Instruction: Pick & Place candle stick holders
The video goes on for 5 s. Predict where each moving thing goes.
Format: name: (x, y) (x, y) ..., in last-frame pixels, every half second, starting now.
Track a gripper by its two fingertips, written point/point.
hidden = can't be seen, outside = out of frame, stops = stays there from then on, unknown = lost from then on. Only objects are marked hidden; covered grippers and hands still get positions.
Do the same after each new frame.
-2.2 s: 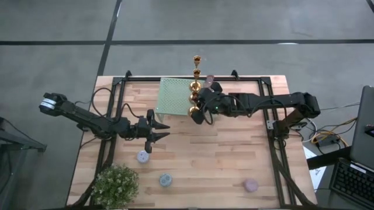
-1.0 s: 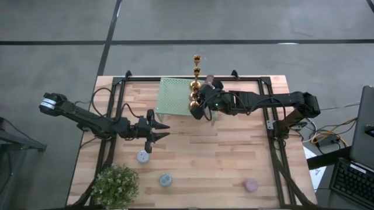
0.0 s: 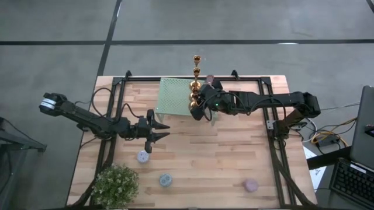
robot's left gripper: (170, 128)/(170, 133) (170, 128)/(170, 133) (170, 128)/(170, 133) (170, 128)/(170, 133) (170, 128)/(170, 133) (170, 128)/(170, 133) (170, 128)/(170, 133) (170, 128)/(170, 133) (170, 129)/(170, 134) (170, 135)/(170, 140) (173, 161)/(169, 173)
robot's right gripper: (193, 96)/(194, 95) (193, 96)/(194, 95) (193, 96)/(194, 95) (194, 96)/(194, 95) (196, 97)/(196, 96) (194, 96)/(195, 95) (194, 97)/(196, 95) (194, 104)/(199, 98) (198, 114)/(203, 106) (199, 145)/(201, 136) (204, 153)/(206, 145)

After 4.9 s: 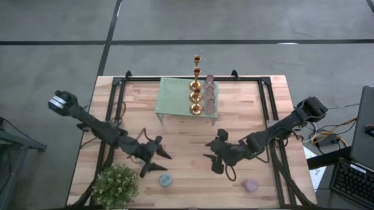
blue patterned candle tin: (165, 180) (165, 180) (165, 180) (166, 180) (167, 179) (167, 177) (168, 174) (171, 158) (175, 119) (176, 86) (176, 81)
robot's left gripper: (171, 158)/(167, 168) (169, 167)/(166, 183) (166, 171)/(164, 188) (166, 172)/(165, 188) (168, 173)/(167, 187) (168, 173)/(166, 186) (170, 170)/(168, 183) (171, 153)/(171, 165) (174, 116)/(178, 127) (172, 86)/(180, 93) (173, 79)/(181, 85)

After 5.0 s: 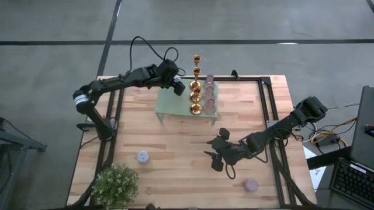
robot's left gripper: (173, 79)/(181, 85) (174, 79)/(182, 85) (174, 80)/(182, 86) (173, 78)/(182, 86) (161, 90)/(168, 101) (151, 127)/(152, 142) (144, 143)/(145, 158) (144, 149)/(145, 163) (143, 152)/(144, 165) (143, 153)/(144, 164) (146, 154)/(147, 165)

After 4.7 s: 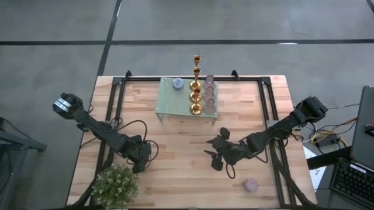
lavender patterned candle tin: hidden hidden (163, 134) (173, 110) (178, 95) stops
robot's left gripper: (143, 153)/(145, 164) (149, 151)/(150, 162) (163, 128)/(164, 141) (171, 97)/(176, 107) (175, 91)/(181, 99) (175, 92)/(181, 100) (175, 92)/(181, 100) (173, 91)/(180, 101) (168, 96)/(174, 107) (179, 126)/(179, 140) (185, 141)/(181, 156)
robot's right gripper: (204, 150)/(207, 143) (204, 150)/(207, 143) (204, 150)/(207, 142) (204, 150)/(207, 142) (204, 150)/(207, 143) (204, 150)/(207, 143) (204, 150)/(207, 143) (204, 150)/(207, 143) (206, 157)/(208, 149) (222, 178)/(221, 169) (243, 186)/(245, 177)

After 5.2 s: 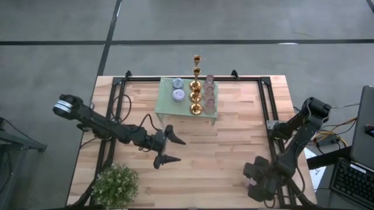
pinkish purple candle tin: (251, 185) (251, 185) (251, 185) (251, 185) (241, 181) (225, 174) (209, 165) hidden hidden hidden hidden
robot's left gripper: (186, 144)/(181, 160) (186, 146)/(181, 161) (186, 146)/(181, 161) (186, 146)/(181, 161) (186, 146)/(181, 161) (185, 147)/(181, 162) (184, 148)/(180, 163) (183, 150)/(179, 165) (181, 154)/(176, 168) (181, 154)/(176, 168) (182, 151)/(178, 166)
robot's right gripper: (248, 188)/(251, 176) (254, 190)/(257, 177) (252, 193)/(254, 180) (246, 192)/(249, 179) (240, 188)/(242, 177) (220, 178)/(222, 166) (205, 171)/(206, 159) (194, 169)/(196, 158) (190, 169)/(192, 157) (188, 171)/(189, 157) (198, 174)/(199, 159)

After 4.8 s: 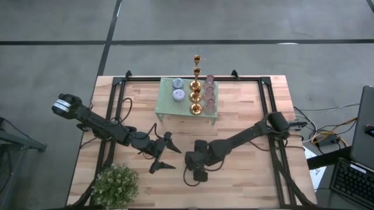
robot's left gripper: (181, 154)/(176, 168) (184, 152)/(180, 167) (184, 151)/(181, 166) (185, 150)/(182, 165) (185, 150)/(182, 165) (185, 149)/(182, 164) (185, 149)/(182, 164) (186, 150)/(184, 165) (191, 157)/(190, 172) stops
robot's right gripper: (194, 171)/(194, 156) (208, 172)/(209, 159) (218, 156)/(218, 156) (223, 143)/(223, 143) (230, 143)/(230, 143) (239, 138)/(239, 138) (241, 137)/(241, 137) stops

